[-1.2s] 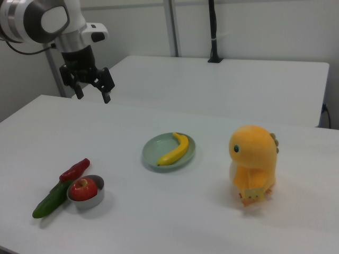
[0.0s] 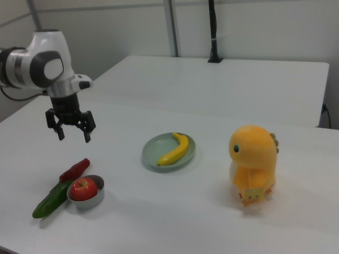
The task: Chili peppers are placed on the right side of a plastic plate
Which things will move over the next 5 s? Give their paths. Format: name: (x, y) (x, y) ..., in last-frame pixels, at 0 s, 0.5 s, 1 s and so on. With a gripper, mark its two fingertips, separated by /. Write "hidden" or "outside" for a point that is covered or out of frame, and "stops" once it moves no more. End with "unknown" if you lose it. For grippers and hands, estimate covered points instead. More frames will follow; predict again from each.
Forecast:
red chili pepper: (74, 171) (74, 171) (73, 172) (72, 173) (70, 174) (71, 172) (73, 166) (85, 144) (115, 142) (145, 139) (175, 138)
gripper: (88, 142)/(64, 140) (87, 158)/(66, 154) (92, 164)/(72, 160) (90, 170)/(71, 165) (87, 172)/(70, 168) (84, 172)/(76, 171) (87, 164)/(79, 163) (99, 138)/(91, 136) (116, 122)/(108, 120) (151, 119)/(142, 119) (189, 132)/(179, 132)

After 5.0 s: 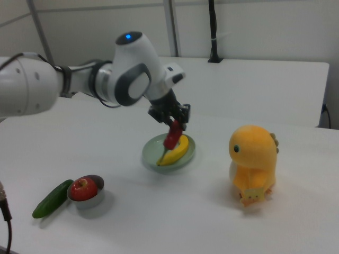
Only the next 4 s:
red chili pepper: (173, 137) (192, 152) (198, 159) (200, 162) stops
gripper: (186, 130)/(176, 130) (205, 144)/(195, 145) (209, 149)/(199, 151) (215, 143)/(196, 146) (210, 109)/(187, 113) (165, 88)/(140, 88) (116, 98)/(93, 93) (106, 108)/(80, 104) (109, 107)/(83, 104)

